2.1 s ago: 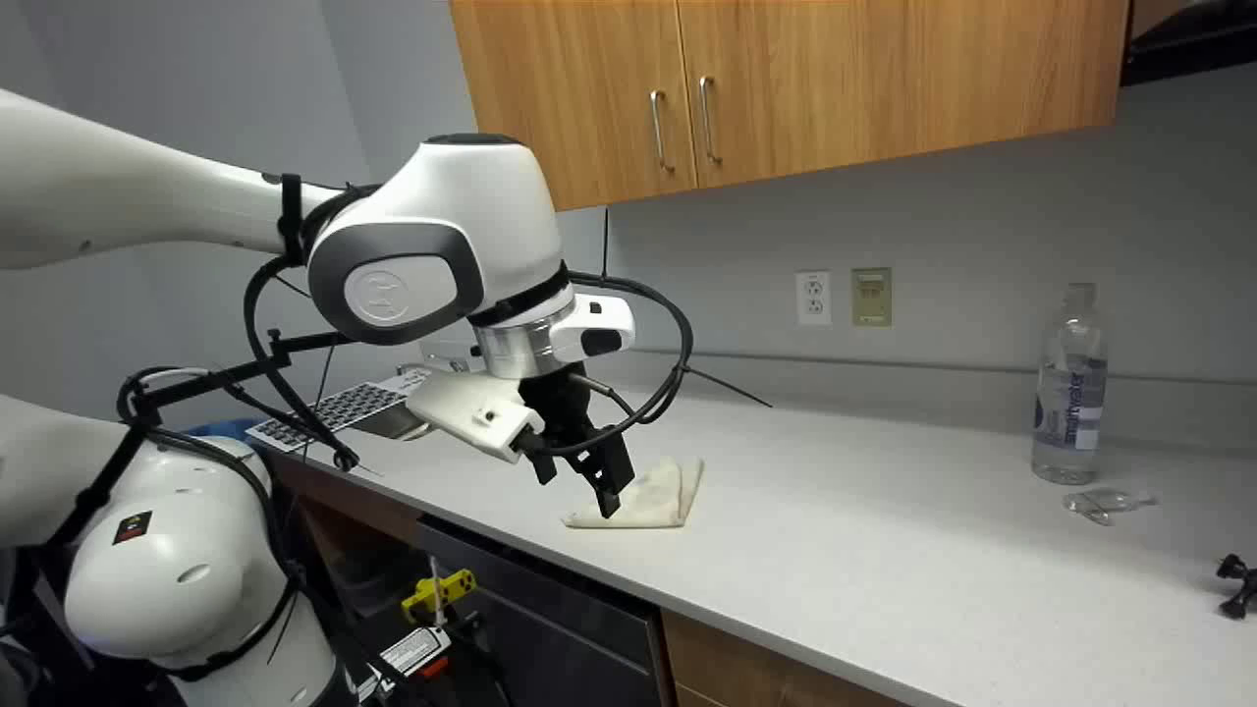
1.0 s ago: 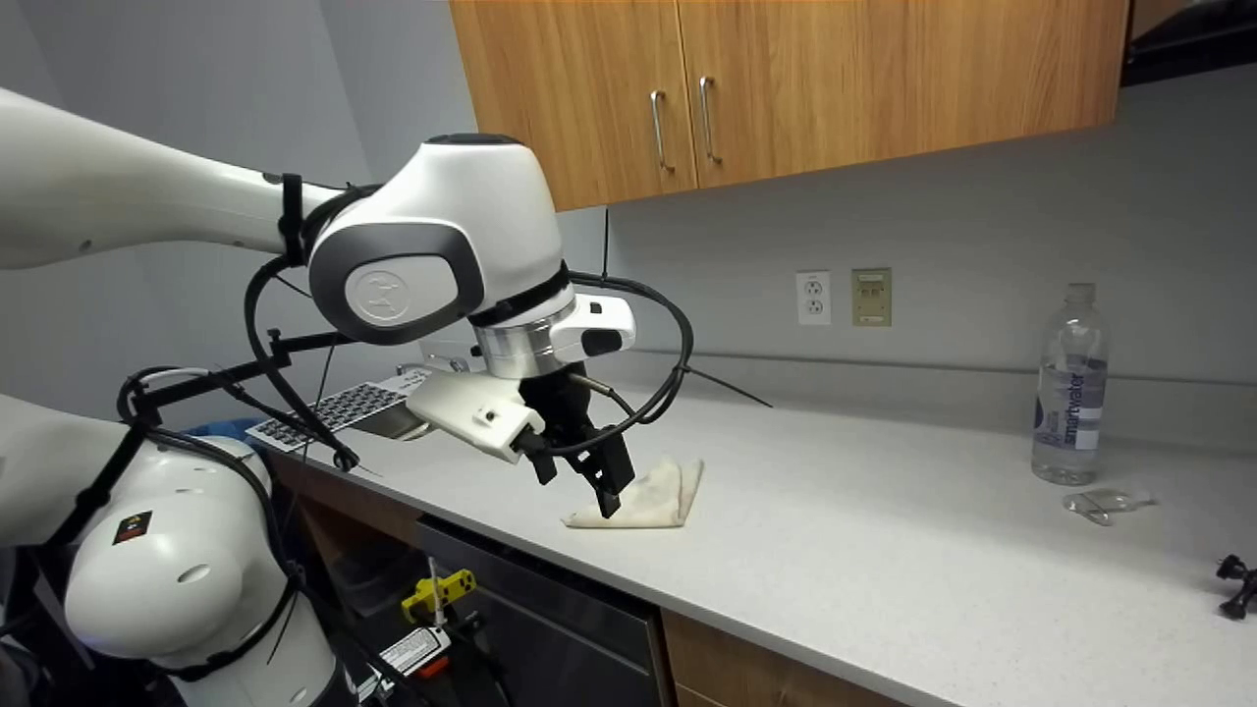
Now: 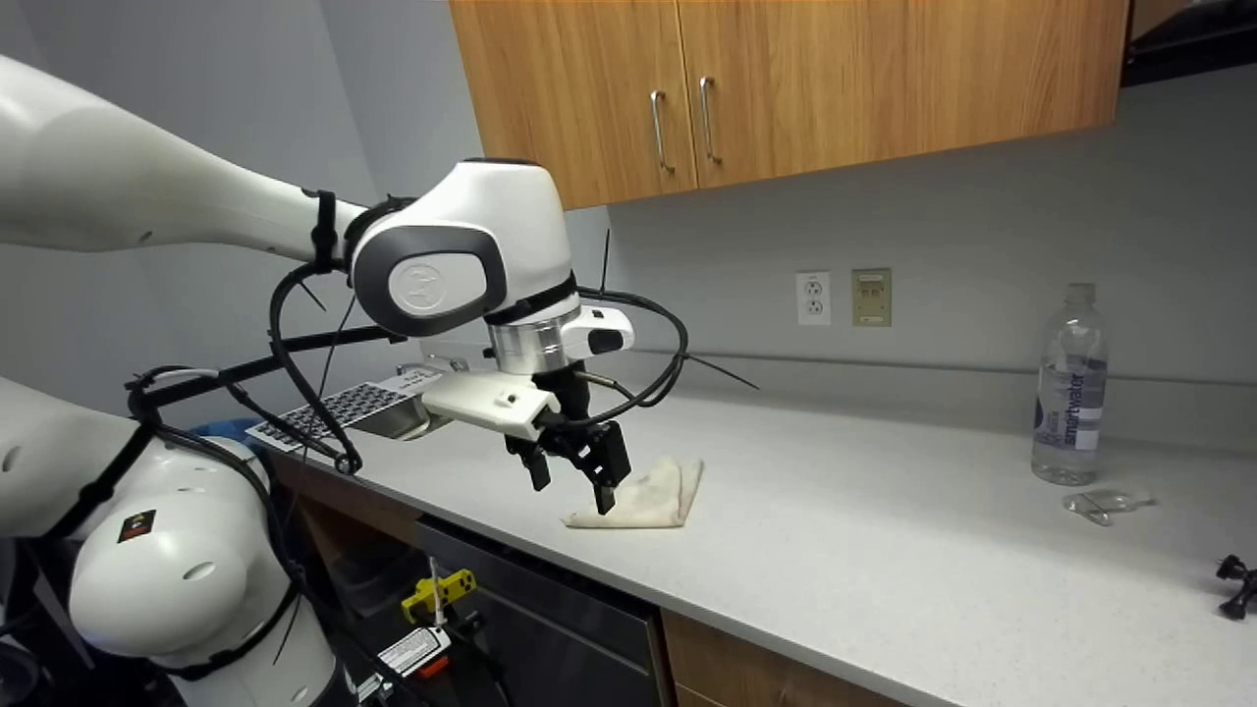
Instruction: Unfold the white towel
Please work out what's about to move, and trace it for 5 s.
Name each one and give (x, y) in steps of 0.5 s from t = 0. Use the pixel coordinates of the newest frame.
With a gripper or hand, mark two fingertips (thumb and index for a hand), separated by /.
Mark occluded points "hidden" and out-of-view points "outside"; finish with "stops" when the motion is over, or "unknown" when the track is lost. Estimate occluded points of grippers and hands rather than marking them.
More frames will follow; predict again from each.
human hand: outside (86, 297)/(79, 342) outside outside outside outside (63, 428)/(43, 456) outside (92, 472)/(75, 498) (105, 468)/(93, 493) (89, 480)/(72, 505)
gripper: (606, 509)/(547, 488) (592, 488)/(532, 483) (585, 464)/(529, 470) (586, 462)/(530, 468) (605, 453)/(550, 463) (635, 449)/(585, 461) (656, 436)/(611, 451) (660, 432)/(616, 447) (664, 447)/(621, 461) (671, 449)/(629, 462) (679, 448)/(637, 460)

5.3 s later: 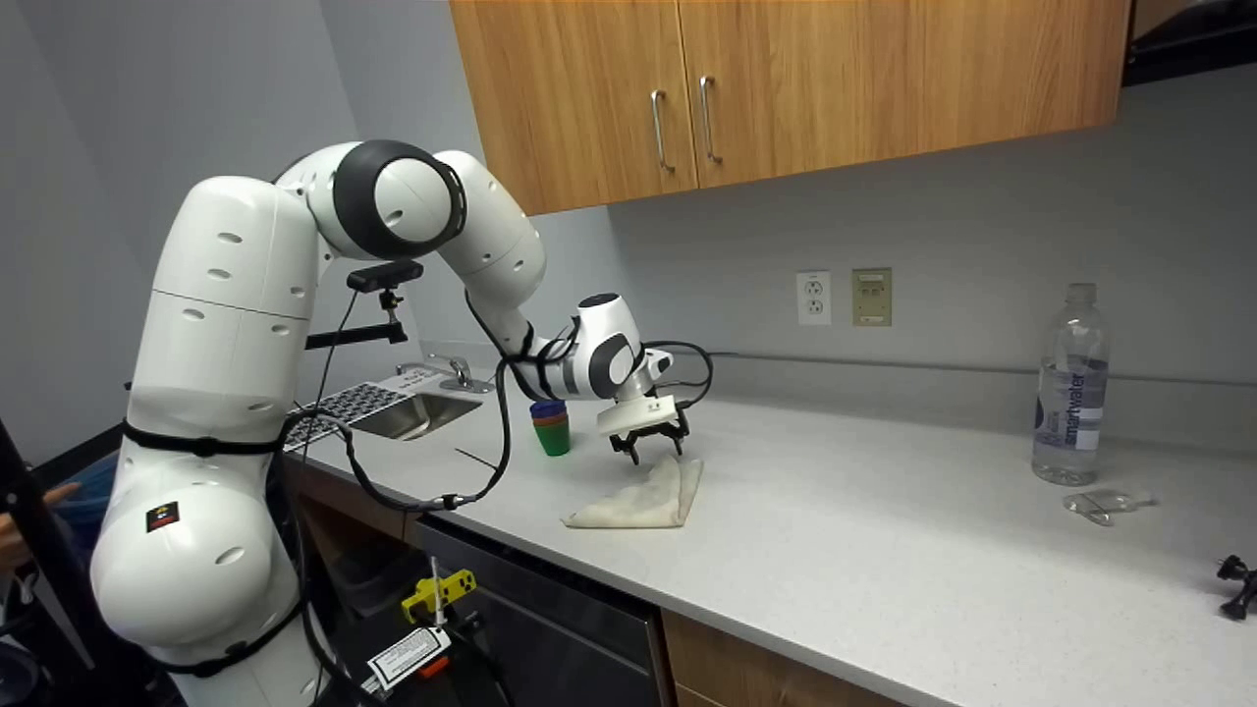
white towel: (648, 499) (648, 499) (648, 499) (647, 497) (645, 497) (642, 503) (634, 509) (635, 511) (636, 512) (636, 533) (636, 538)
gripper: (678, 451)/(638, 461) (679, 459)/(641, 468) (671, 469)/(655, 472) (659, 458)/(658, 458) (648, 449)/(647, 449) (640, 477)/(639, 477) (624, 488)/(623, 489) (617, 497)/(616, 497) (619, 508)/(617, 508) (633, 516)/(606, 519) (652, 490)/(597, 501)

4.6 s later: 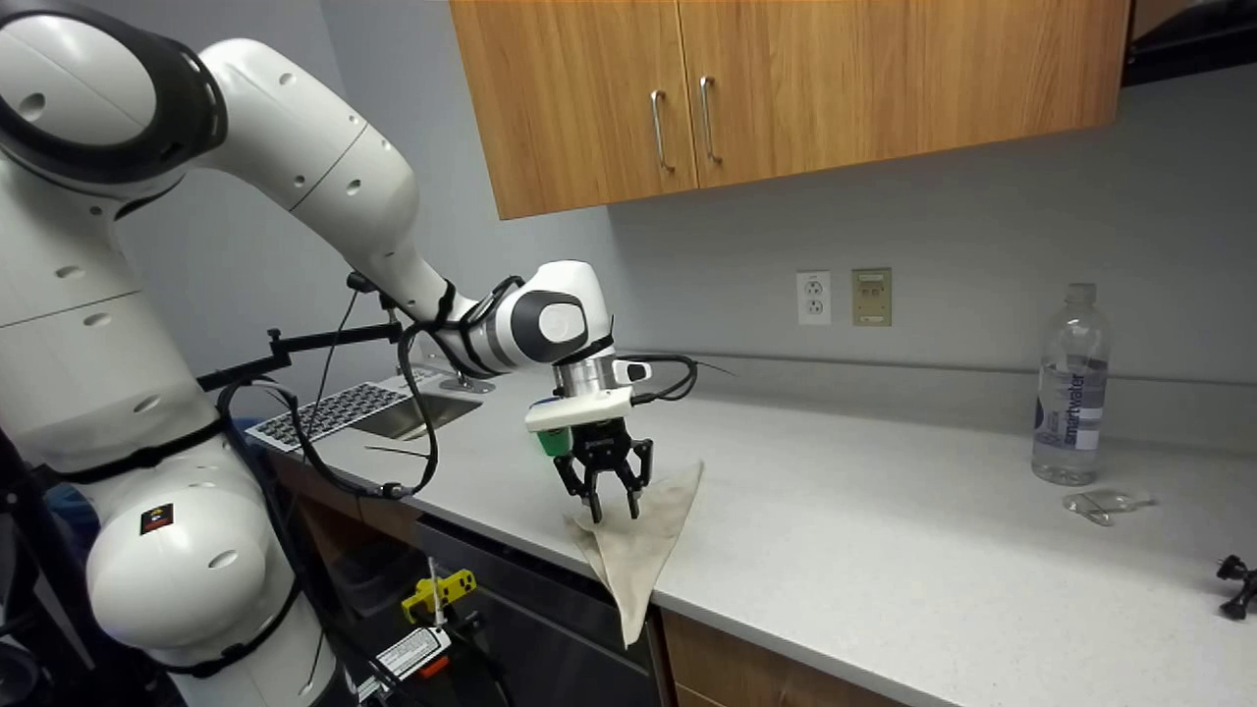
white towel: (636, 538) (636, 538) (636, 538) (636, 538) (636, 538) (636, 538) (639, 536) (661, 518) (676, 504) stops
human hand: outside outside outside outside outside outside (32, 551)/(61, 586) (70, 548)/(92, 578) (92, 546)/(110, 573) outside outside
gripper: (635, 515)/(602, 519) (658, 471)/(603, 483) (672, 423)/(623, 436) (668, 448)/(634, 454) (660, 465)/(654, 466) (665, 482)/(664, 482) (673, 489)/(673, 489) (692, 480)/(692, 480) (713, 464)/(713, 464) (709, 458)/(709, 458) (691, 432)/(690, 432)

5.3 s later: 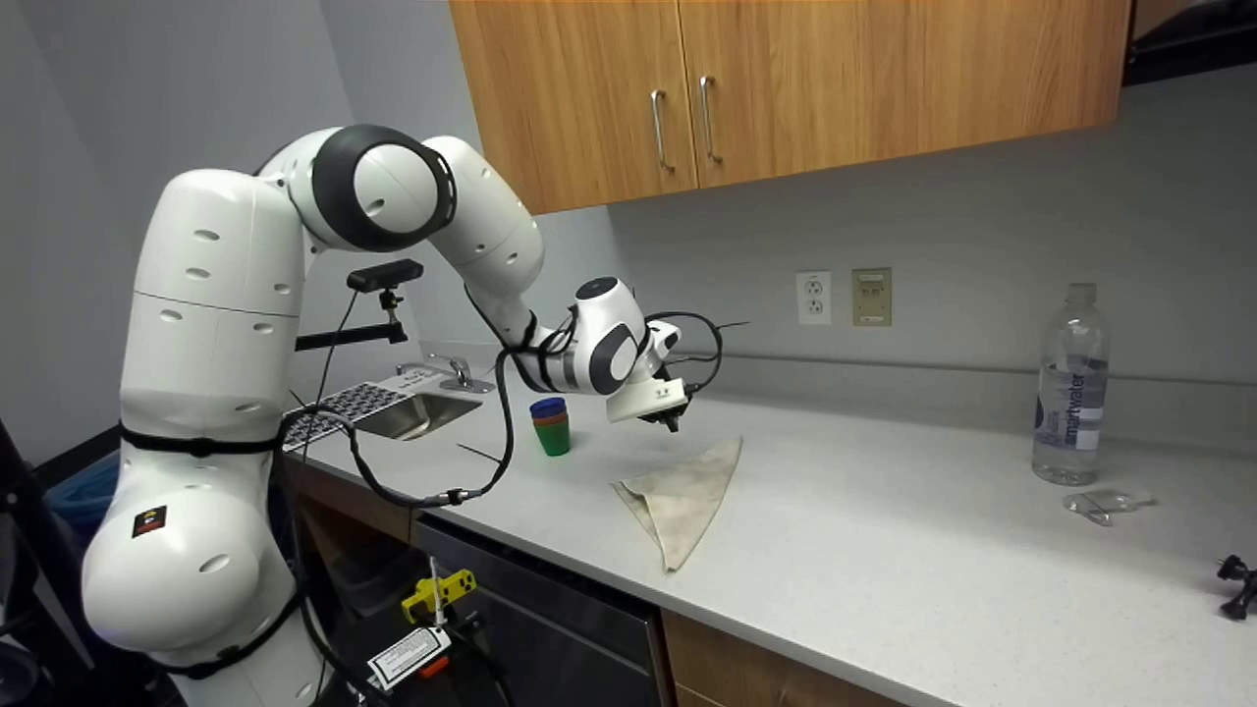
gripper: (675, 428)/(675, 428) (649, 436)/(649, 436) (643, 449)/(636, 451) (656, 462)/(621, 469) (674, 478)/(624, 493) (675, 481)/(627, 499) (677, 481)/(630, 501) (686, 475)/(641, 498) (688, 480)/(644, 503) (693, 476)/(650, 500) (696, 466)/(655, 491)

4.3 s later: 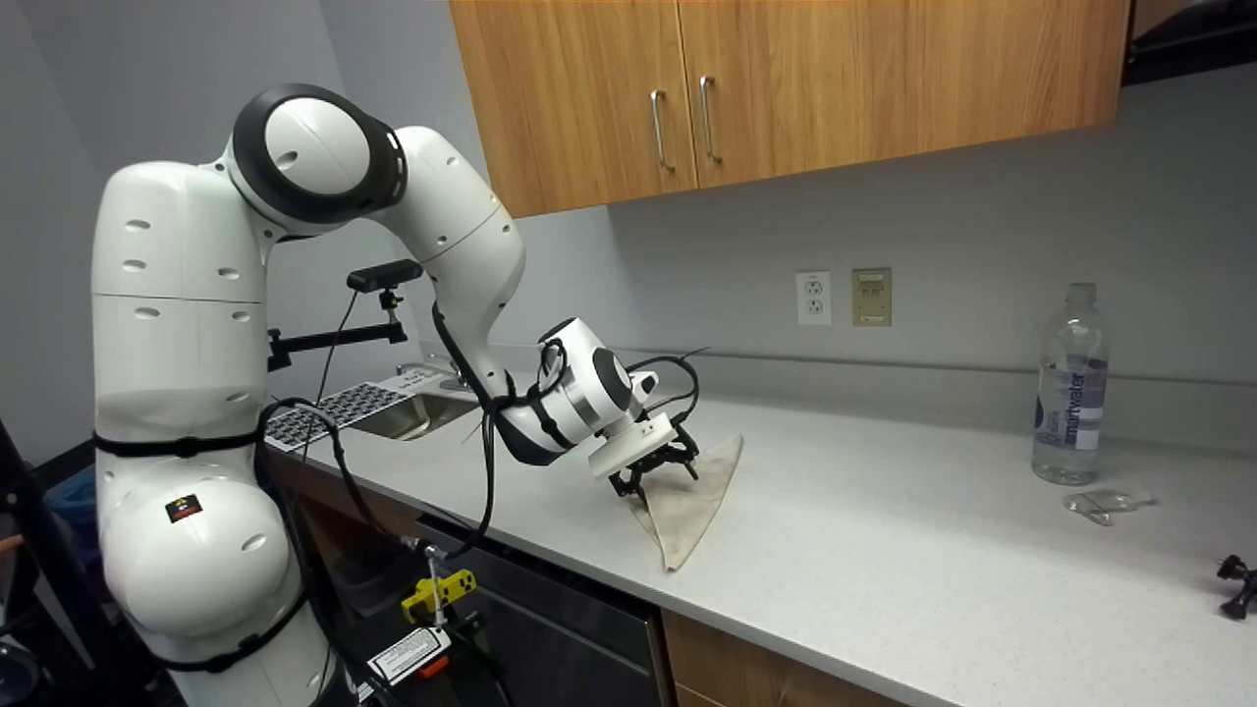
white towel: (682, 499) (682, 498) (682, 497) (682, 493) (695, 487) (707, 513) stops
human hand: outside outside outside outside (33, 626)/(10, 650) (50, 617)/(23, 650) (41, 587)/(14, 619) (49, 593)/(49, 622) (104, 568)/(75, 607) (107, 572)/(80, 612) (110, 579)/(86, 621)
gripper: (692, 477)/(649, 501) (694, 472)/(652, 497) (696, 466)/(664, 486) (706, 468)/(697, 474) (754, 469)/(753, 469) (775, 502)/(761, 510) (781, 495)/(742, 518) (782, 471)/(739, 501) (779, 471)/(737, 501) (785, 469)/(745, 499) (791, 461)/(753, 495)

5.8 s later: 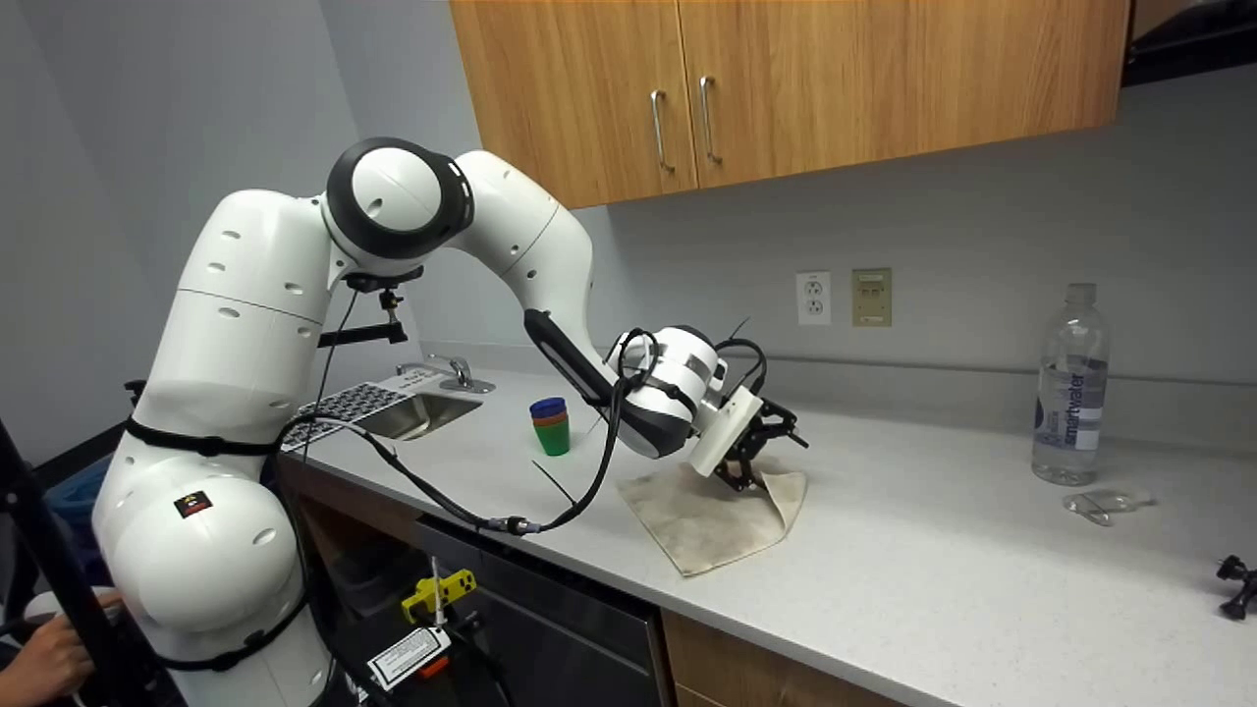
human hand: (118, 595)/(96, 640) (124, 603)/(99, 647) (102, 575)/(82, 624) (50, 543)/(48, 584) outside outside outside outside outside outside outside
gripper: (801, 446)/(769, 487) (809, 434)/(783, 480) (815, 409)/(802, 459) (810, 400)/(801, 451) (802, 423)/(783, 468) (797, 433)/(773, 474) (786, 436)/(759, 474) (761, 437)/(729, 468) (778, 433)/(750, 467) (777, 417)/(750, 453) (734, 339)/(705, 378)

